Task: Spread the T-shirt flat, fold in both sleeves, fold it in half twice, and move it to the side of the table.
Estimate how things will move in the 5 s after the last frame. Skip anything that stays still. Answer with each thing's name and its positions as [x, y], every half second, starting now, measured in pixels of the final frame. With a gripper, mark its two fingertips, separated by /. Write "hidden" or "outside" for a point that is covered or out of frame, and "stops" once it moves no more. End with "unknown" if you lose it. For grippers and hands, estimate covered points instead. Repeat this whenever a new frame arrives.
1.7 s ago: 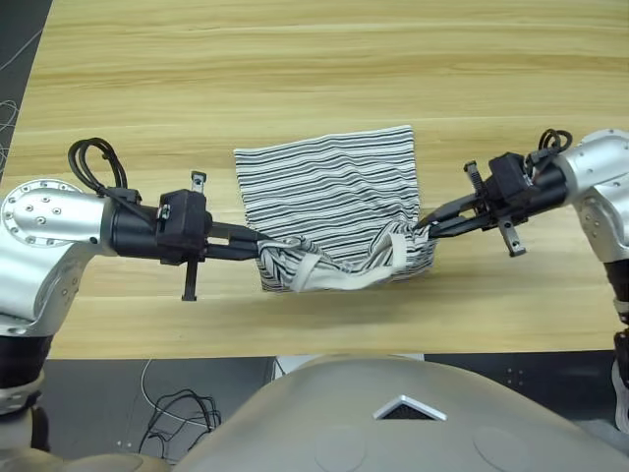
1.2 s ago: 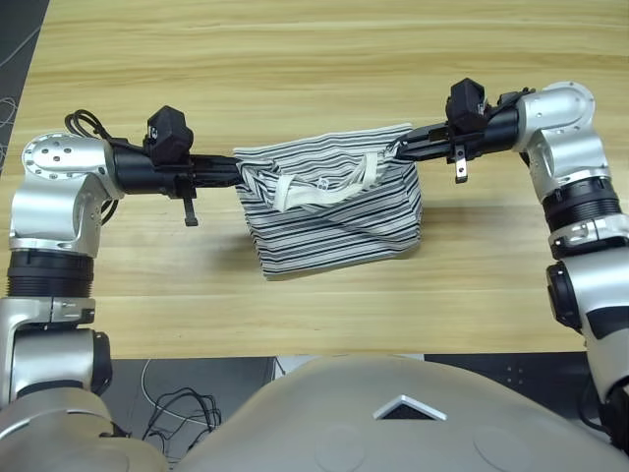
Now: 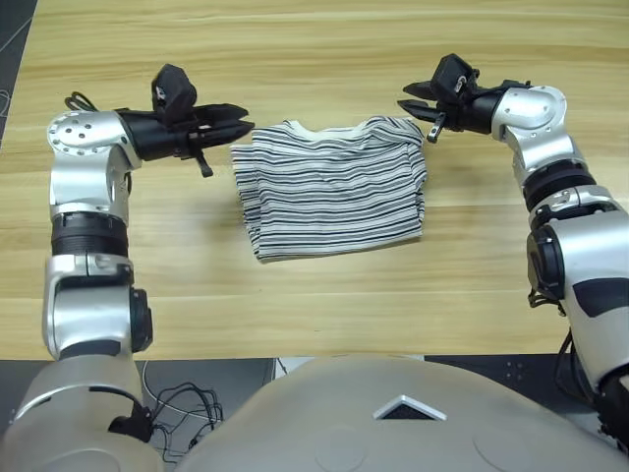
black and white striped T-shirt: [332, 189] [328, 195] [322, 201] [303, 189] [303, 188] [321, 178] [330, 190] [324, 191] [328, 172] stops
left gripper: [249, 112]/[255, 125] [259, 172]/[261, 184] [267, 224]/[266, 235] [243, 168]/[239, 176] [223, 105]/[219, 113] [228, 106]/[227, 116] [234, 112]/[234, 122] [239, 108]/[240, 121] [256, 139]/[260, 159] [273, 192]/[276, 219] [274, 219]/[274, 248]
right gripper: [403, 89]/[397, 102] [398, 143]/[396, 156] [389, 197]/[390, 208] [331, 233]/[329, 243] [328, 136]/[326, 146] [321, 164]/[319, 173] [331, 176]/[329, 185] [328, 161]/[324, 170] [398, 100]/[387, 123] [455, 103]/[445, 140] [428, 176]/[432, 207]

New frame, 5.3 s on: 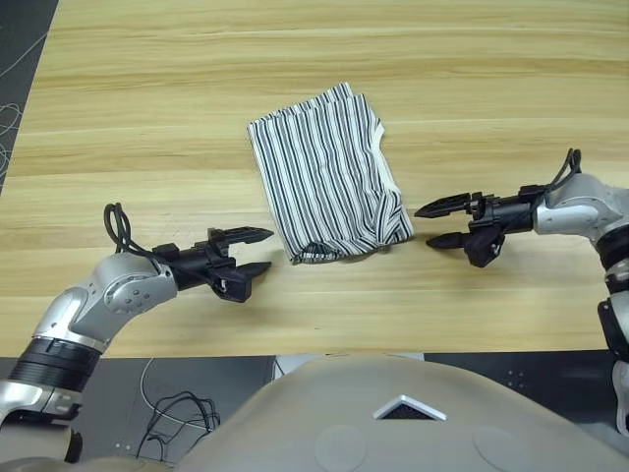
black and white striped T-shirt: [328, 177] [328, 177] [328, 177] [334, 200] [339, 222] [345, 245] [336, 221] [334, 216] [329, 213] [331, 186] [434, 150]
left gripper: [274, 233]/[272, 264] [298, 222]/[297, 255] [307, 226]/[306, 251] [302, 248]/[300, 267] [297, 269]/[295, 284] [292, 291]/[290, 300] [274, 229]/[273, 240] [274, 198]/[278, 212] [201, 143]/[212, 154] [234, 136]/[245, 152] [241, 109]/[253, 120]
right gripper: [414, 214]/[426, 243] [389, 206]/[400, 235] [383, 210]/[392, 233] [397, 236]/[403, 255] [410, 261]/[414, 277] [424, 286]/[425, 299] [391, 209]/[392, 221] [379, 176]/[374, 196] [396, 122]/[393, 143] [343, 141]/[339, 159] [436, 137]/[434, 153]

